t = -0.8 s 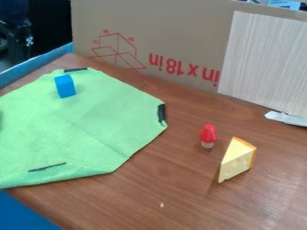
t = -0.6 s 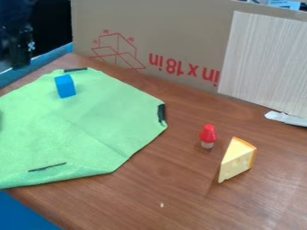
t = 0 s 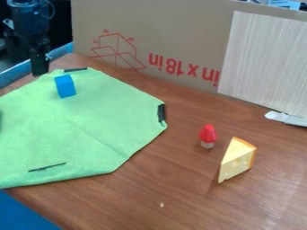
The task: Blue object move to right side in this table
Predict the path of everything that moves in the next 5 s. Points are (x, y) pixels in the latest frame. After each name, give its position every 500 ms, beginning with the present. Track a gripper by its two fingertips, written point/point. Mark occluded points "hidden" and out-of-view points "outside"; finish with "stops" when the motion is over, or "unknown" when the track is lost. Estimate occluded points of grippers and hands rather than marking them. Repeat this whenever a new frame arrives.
blue cube: (65, 86) (65, 86) (65, 86) (65, 86) (65, 86) (65, 86) (65, 86) (60, 81) (68, 83) (85, 106) (103, 143)
black robot gripper: (40, 74)/(16, 60) (40, 77)/(22, 64) (45, 76)/(29, 65) (53, 78)/(38, 66) (66, 80)/(50, 68) (74, 86)/(59, 74) (73, 92)/(61, 80) (69, 86)/(57, 76) (78, 88)/(66, 78) (94, 115)/(85, 102) (111, 157)/(105, 140)

